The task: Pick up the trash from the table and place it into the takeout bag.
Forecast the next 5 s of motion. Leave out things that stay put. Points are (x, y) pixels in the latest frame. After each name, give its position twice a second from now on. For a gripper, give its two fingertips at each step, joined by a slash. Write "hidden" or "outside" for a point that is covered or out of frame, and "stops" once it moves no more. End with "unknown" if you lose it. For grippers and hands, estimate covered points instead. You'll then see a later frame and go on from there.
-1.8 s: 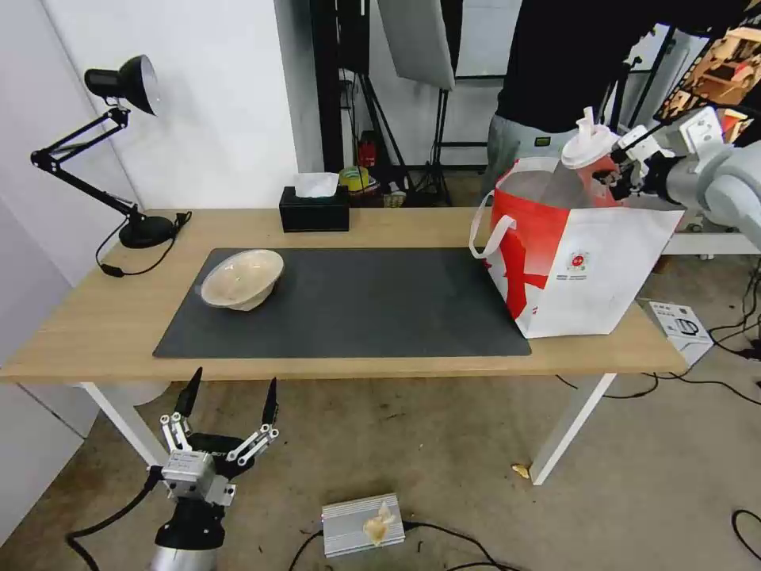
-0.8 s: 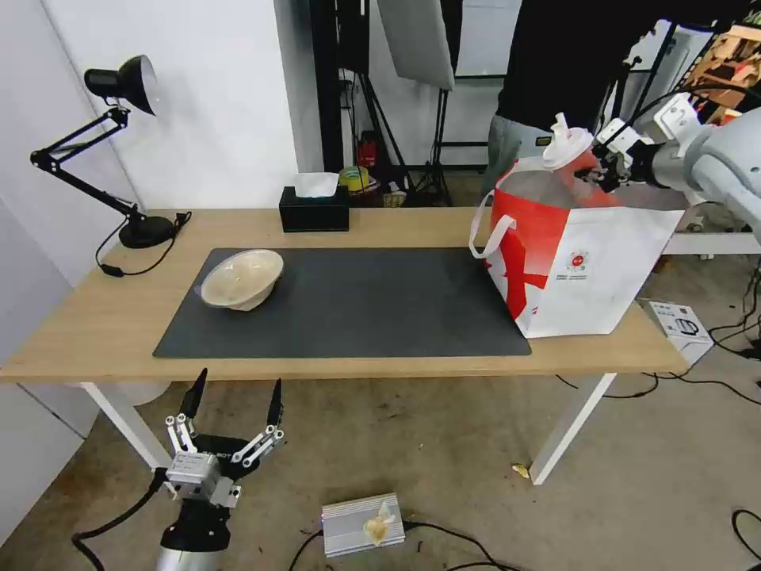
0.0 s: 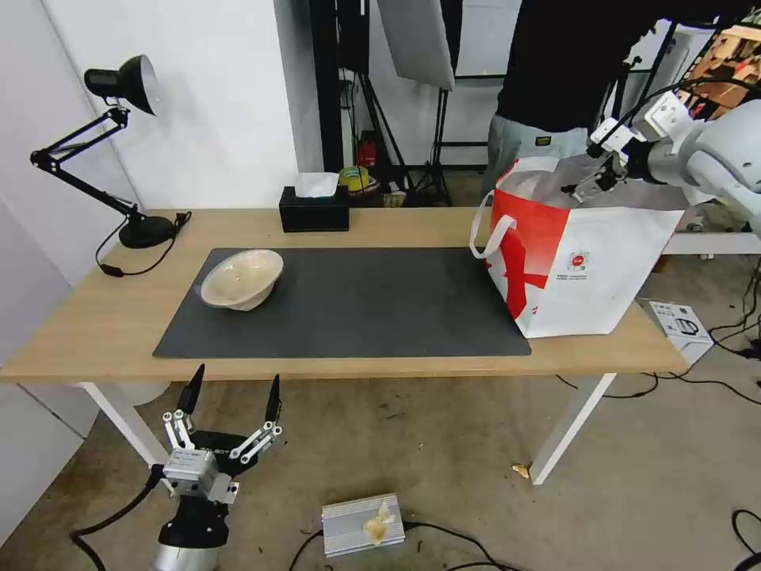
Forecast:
robot's left gripper: (201, 370)/(278, 380) (201, 370)/(278, 379) (198, 371)/(276, 380) (196, 369)/(275, 379) (194, 367)/(273, 375) (186, 370)/(267, 375) (183, 373)/(265, 379) stops
robot's right gripper: (605, 145)/(564, 189) (601, 147)/(560, 191) (620, 116)/(564, 157) (645, 99)/(568, 131) (611, 114)/(531, 132) (567, 212)/(494, 219) (544, 293)/(476, 301) (535, 331)/(469, 340) (540, 360)/(473, 367) (539, 380)/(473, 386) (538, 382)/(473, 388)

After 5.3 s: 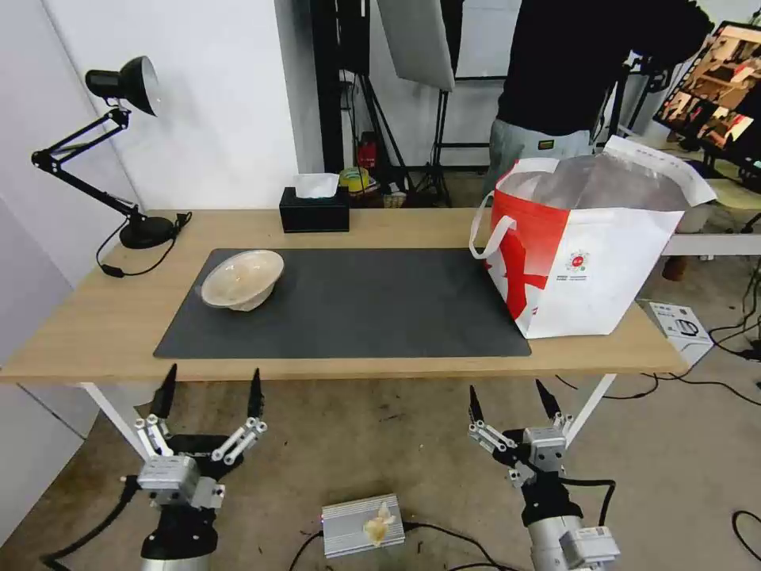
robot's left gripper: (178, 373)/(263, 378) (132, 360)/(196, 336) (136, 334)/(170, 289) (173, 324)/(199, 279) (161, 323)/(186, 278) (162, 329)/(189, 285) (174, 324)/(201, 282) (196, 325)/(223, 285) (215, 321)/(242, 283) (229, 313)/(256, 276) (224, 308)/(249, 272)

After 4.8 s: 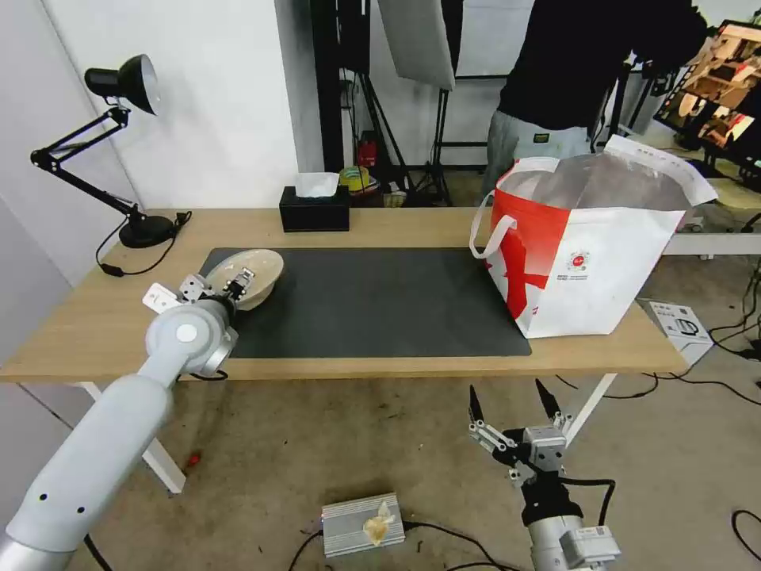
beige paper bowl: (243, 280) (243, 280) (245, 273) (250, 255) (254, 238) (308, 170) (386, 144) (458, 119) (512, 105) (537, 133) (537, 162)
robot's left gripper: (226, 307)/(252, 271) (220, 307)/(246, 271) (232, 302)/(249, 278) (235, 289)/(238, 285) (232, 253)/(233, 253) (284, 184)/(284, 184) (364, 155)/(364, 155) (434, 131)/(434, 131) (480, 118)/(480, 118) (507, 143)/(507, 143) (502, 172)/(503, 172)

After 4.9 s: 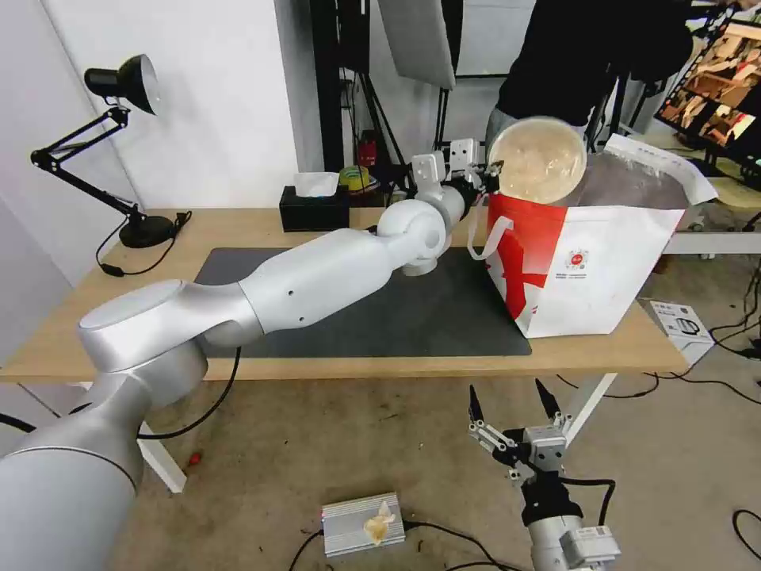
robot's left gripper: (504, 163)/(504, 163) (501, 178)/(501, 178) (511, 155)/(519, 157) (497, 126)/(537, 136) (468, 73)/(531, 88) (372, 88)/(432, 107) (270, 148)/(331, 159) (203, 184)/(271, 196) (195, 252)/(263, 256) (143, 313)/(222, 310) (167, 365)/(244, 361)

